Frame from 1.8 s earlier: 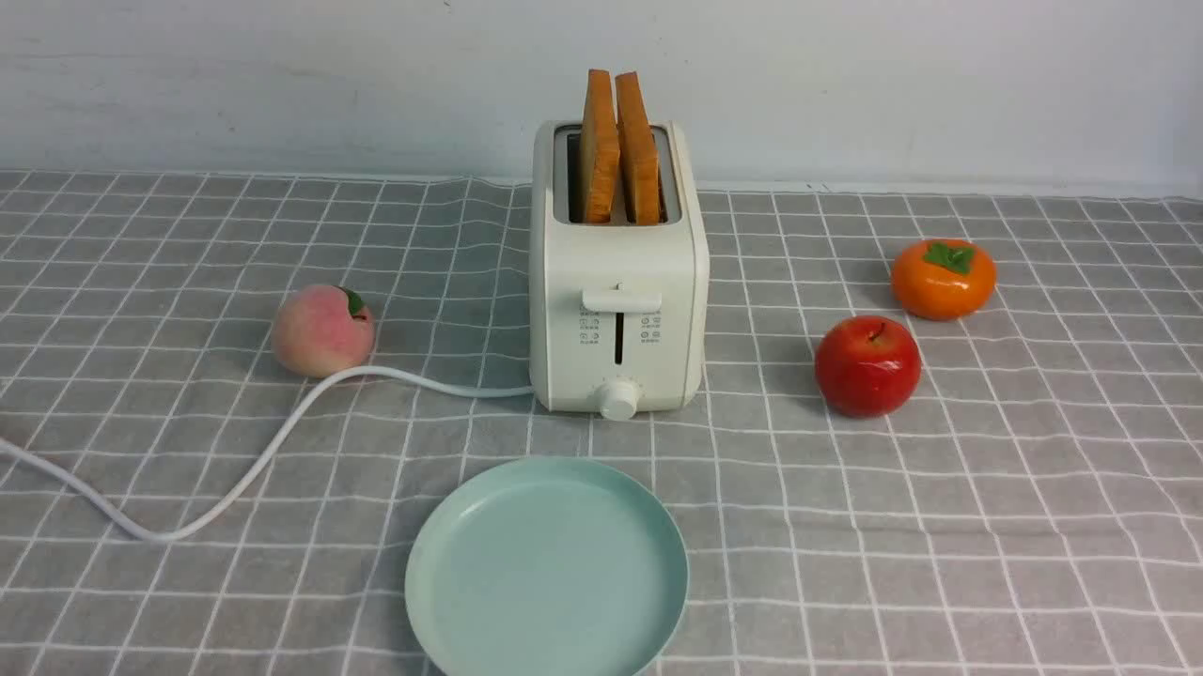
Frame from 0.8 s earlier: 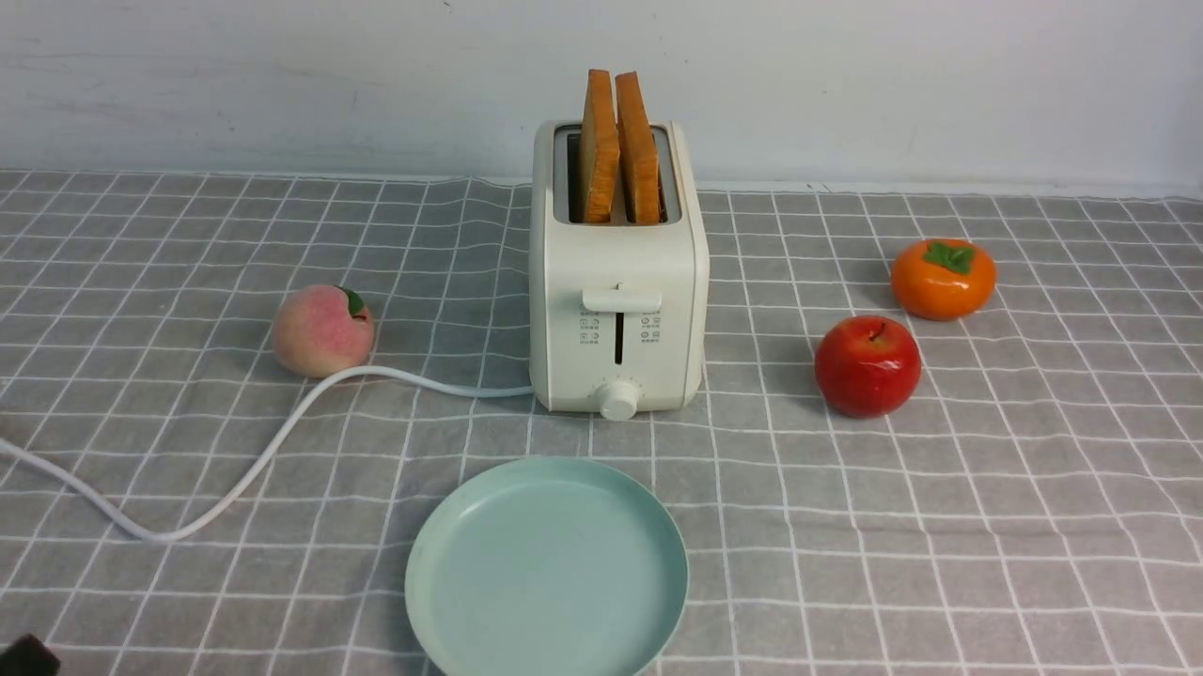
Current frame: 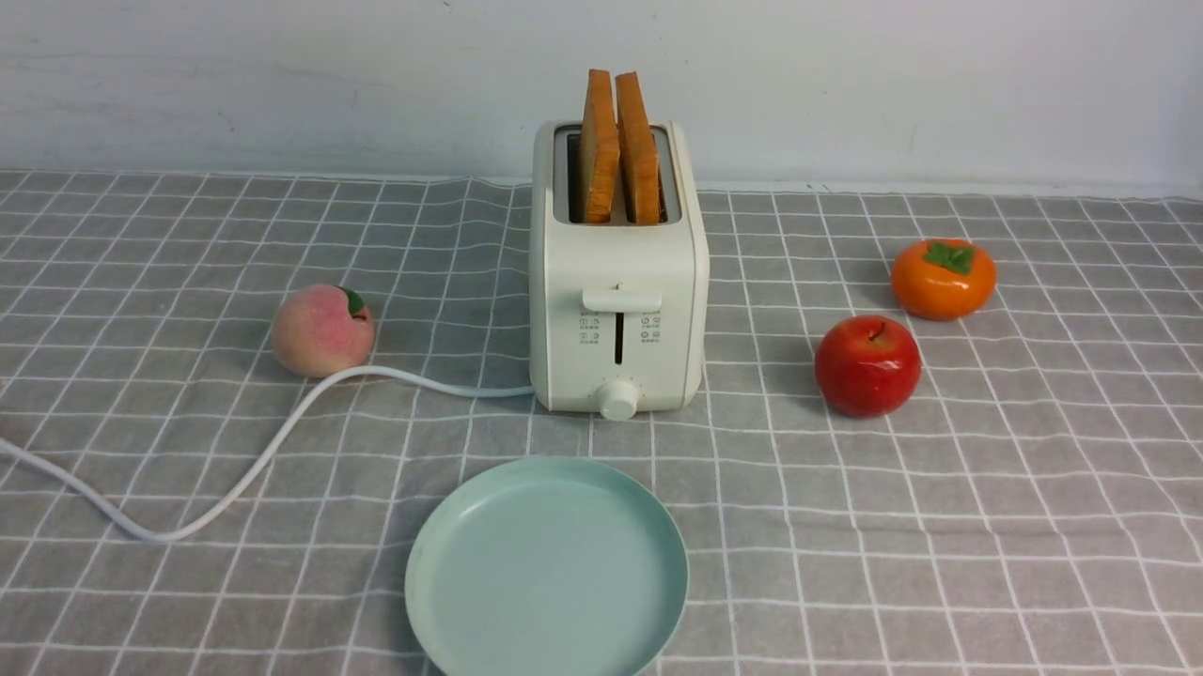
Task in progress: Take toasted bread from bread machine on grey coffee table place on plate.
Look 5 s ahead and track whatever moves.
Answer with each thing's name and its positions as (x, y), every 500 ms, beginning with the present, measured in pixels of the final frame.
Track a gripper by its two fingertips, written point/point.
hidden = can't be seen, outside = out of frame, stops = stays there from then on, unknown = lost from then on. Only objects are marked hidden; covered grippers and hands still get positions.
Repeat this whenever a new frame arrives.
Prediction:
slice of toast: (600, 158) (600, 158) (600, 158) (600, 158) (597, 158) (591, 156) (529, 77) (472, 213) (562, 477) (574, 516) (571, 550)
robot's left gripper: outside outside (291, 277)/(291, 277) (543, 111)/(543, 111) (573, 158)/(626, 152) (580, 159)/(622, 154) outside (425, 161)/(444, 159) (514, 452)/(528, 444) (532, 520)/(559, 506) (395, 519)/(424, 517)

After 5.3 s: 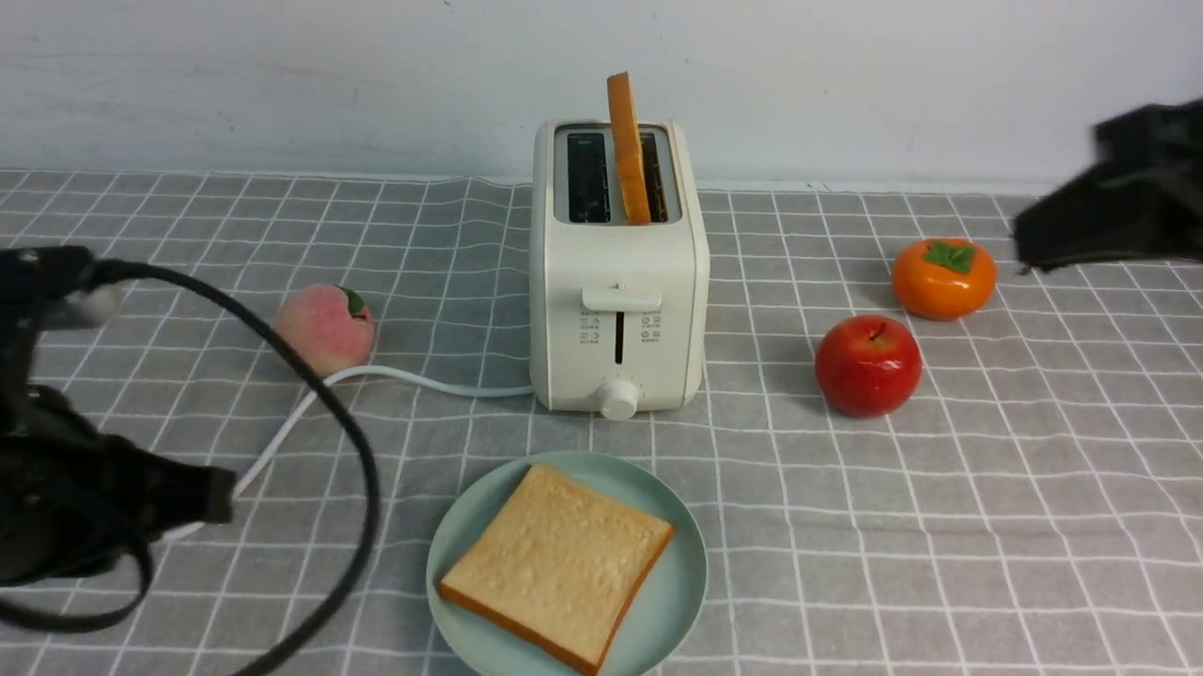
slice of toast: (630, 158) (630, 158) (631, 155) (752, 31) (763, 227) (603, 503) (576, 515) (601, 523) stops
robot's left gripper: (166, 519)/(166, 519) outside outside outside outside outside outside outside outside outside outside
robot's right gripper: (1014, 238)/(1031, 239) (664, 115)/(734, 109) (610, 172)/(648, 162) outside (764, 118)/(779, 119) (581, 484)/(593, 485) (582, 465)/(615, 463) (664, 361)/(722, 336) outside outside outside

